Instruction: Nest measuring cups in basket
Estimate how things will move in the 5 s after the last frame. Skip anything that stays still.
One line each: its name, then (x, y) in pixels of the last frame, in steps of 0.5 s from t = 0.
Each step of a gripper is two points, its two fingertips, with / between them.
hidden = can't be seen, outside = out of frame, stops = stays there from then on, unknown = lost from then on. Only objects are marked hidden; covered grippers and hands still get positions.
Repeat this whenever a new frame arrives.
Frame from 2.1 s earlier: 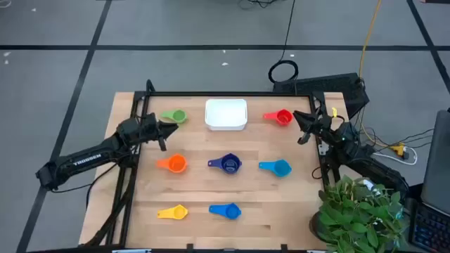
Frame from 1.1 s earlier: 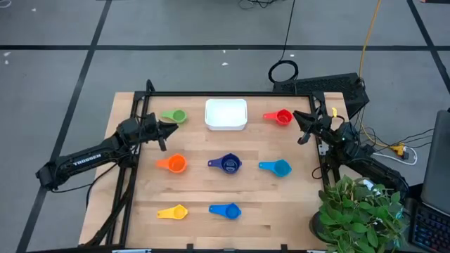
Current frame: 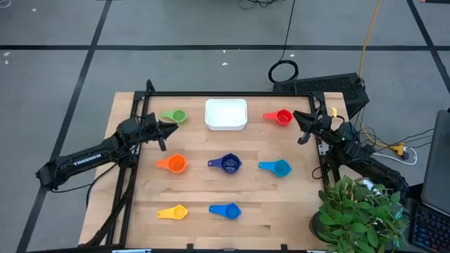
robot's left gripper: (179, 125)/(179, 127) (179, 125)/(179, 127) (179, 125)/(179, 127) (179, 125)/(179, 127) (179, 128)/(180, 130) (177, 122)/(178, 124) (171, 131)/(172, 135) (178, 130)/(181, 143) (160, 147)/(164, 157) (162, 153)/(165, 170) (163, 155)/(166, 172)

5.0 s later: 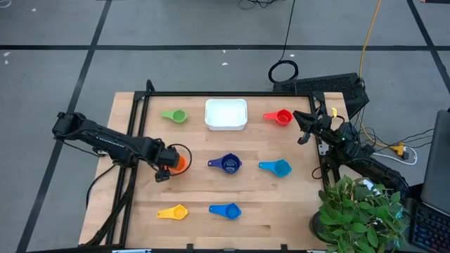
orange measuring cup: (174, 164) (174, 164) (177, 162) (184, 159) (205, 154) (222, 156) (224, 158) (226, 157) stops
robot's left gripper: (163, 155)/(166, 172) (162, 159)/(166, 172) (163, 164)/(164, 169) (175, 162)/(176, 168) (199, 153)/(199, 160) (212, 156)/(211, 162) (213, 157)/(213, 163) (217, 156)/(217, 162) stops

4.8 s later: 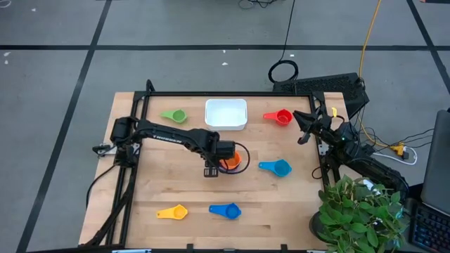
robot's left gripper: (216, 155)/(216, 161) (217, 153)/(217, 164) (216, 142)/(216, 154) (208, 132)/(210, 144) (208, 135)/(209, 148) (183, 125)/(184, 138) (183, 119)/(185, 132) (182, 117)/(185, 130) (182, 117)/(185, 130) (182, 117)/(185, 130) (190, 122)/(192, 135)
robot's right gripper: (292, 114)/(293, 113) (292, 114)/(293, 113) (292, 114)/(293, 113) (292, 114)/(293, 113) (293, 113)/(294, 112) (300, 108)/(301, 107) (289, 103)/(290, 102) (280, 116)/(284, 111) (278, 123)/(282, 118) (281, 123)/(281, 122) (270, 124)/(270, 124)

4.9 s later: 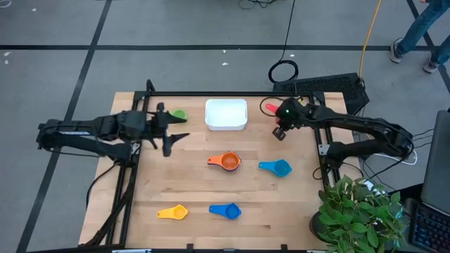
red measuring cup: (281, 113) (249, 120) (238, 135) (227, 151) (223, 158) (224, 159) stops
robot's left gripper: (188, 121)/(191, 134) (185, 113)/(189, 124) (180, 111)/(185, 121) (180, 111)/(185, 121) (181, 112)/(185, 122) (181, 112)/(185, 122) (181, 112)/(185, 122) (180, 113)/(184, 124) (182, 117)/(185, 128) stops
robot's right gripper: (275, 122)/(275, 122) (247, 131)/(247, 131) (228, 153)/(228, 153) (225, 164)/(225, 164) (225, 166)/(225, 166) (225, 166)/(226, 165) (225, 167)/(226, 164) (237, 160)/(238, 154) (260, 154)/(262, 149) (273, 163)/(275, 158) (275, 165)/(277, 160)

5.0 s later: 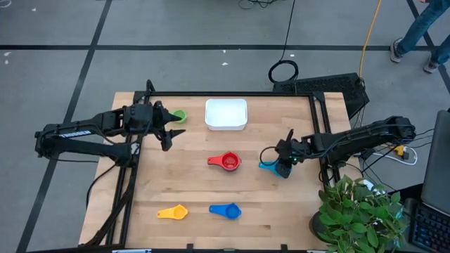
light blue measuring cup: (277, 167) (278, 164) (277, 165) (278, 165) (274, 166) (258, 157) (235, 146) (225, 148) (226, 151) (226, 153) (227, 156)
robot's right gripper: (275, 165)/(277, 160) (278, 165)/(281, 160) (280, 162)/(282, 157) (285, 163)/(287, 159) (283, 164)/(283, 164) (259, 150)/(259, 150) (235, 137)/(235, 137) (233, 142)/(233, 142) (234, 147)/(234, 147) (233, 149)/(233, 149) (236, 151)/(237, 150)

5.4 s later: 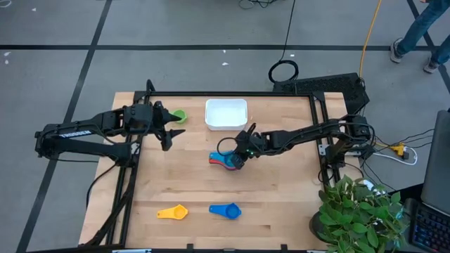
green measuring cup: (175, 115) (175, 115) (175, 115) (175, 115) (175, 115) (175, 115) (168, 113) (184, 127) (207, 147) (223, 160) hidden
robot's left gripper: (182, 120)/(186, 130) (182, 120)/(185, 131) (174, 110)/(177, 120) (174, 111)/(173, 120) (178, 113)/(177, 122) (178, 117)/(177, 124) (171, 120)/(171, 120) (192, 134)/(192, 134) (214, 156)/(214, 156) (226, 168)/(226, 168) (226, 162)/(226, 162)
robot's right gripper: (232, 153)/(236, 149) (235, 141)/(237, 136) (234, 146)/(235, 140) (233, 148)/(235, 142) (240, 149)/(242, 143) (251, 144)/(252, 138) (251, 144)/(252, 138) (252, 140)/(253, 135) (252, 137)/(254, 132) stops

